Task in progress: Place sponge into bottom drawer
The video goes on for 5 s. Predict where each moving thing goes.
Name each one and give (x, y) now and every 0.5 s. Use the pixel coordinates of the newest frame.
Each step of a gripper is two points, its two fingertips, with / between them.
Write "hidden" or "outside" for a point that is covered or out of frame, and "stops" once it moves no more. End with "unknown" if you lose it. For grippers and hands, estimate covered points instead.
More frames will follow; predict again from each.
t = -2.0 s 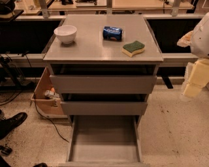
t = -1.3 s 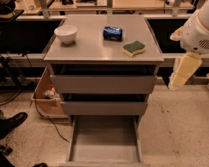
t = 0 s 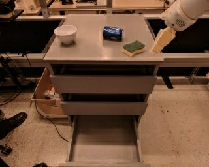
green and yellow sponge: (134, 49) (134, 49) (134, 48) (135, 41) (134, 46) stops
robot gripper: (152, 53)/(152, 48) (133, 58)/(134, 53) (120, 57)/(124, 50) (120, 52)/(125, 46) (124, 48)/(127, 43) (130, 43)/(132, 40) (133, 41)/(135, 38) (130, 44)/(133, 40) (126, 47)/(130, 41) (124, 49)/(128, 43) (124, 49)/(128, 43)

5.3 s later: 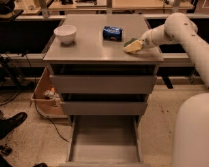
green and yellow sponge: (134, 46) (138, 46) (144, 50) (152, 58) (150, 58) (156, 69) (157, 82) (155, 92) (154, 96) (153, 102) (152, 114)
robot gripper: (124, 50)/(128, 44) (127, 50)/(132, 44) (133, 54)/(137, 47) (140, 62)/(144, 55) (139, 63)/(143, 55) (145, 75)/(149, 64) (147, 89)/(150, 76) (146, 100)/(148, 86) (146, 104)/(148, 90) (147, 111)/(148, 96) (147, 123)/(148, 108)

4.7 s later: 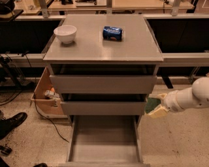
green and yellow sponge: (153, 106) (151, 118) (150, 128) (145, 133) (136, 139) (124, 143) (116, 144) (113, 144) (111, 144) (111, 144) (113, 147)
robot gripper: (147, 115)/(149, 100) (147, 126)/(148, 112) (146, 135)/(147, 122) (141, 141)/(142, 128) (132, 146)/(133, 133) (120, 150)/(121, 137) (112, 151)/(113, 139) (109, 151)/(110, 139) (107, 152)/(108, 139) (107, 152)/(108, 139) (111, 156)/(113, 138)

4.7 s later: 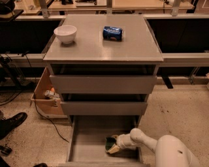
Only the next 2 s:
green and yellow sponge: (111, 144) (114, 148) stops
robot gripper: (107, 152)/(108, 139) (113, 157)/(115, 137) (120, 160)/(124, 136) (128, 159)/(133, 134) (136, 154)/(143, 129)

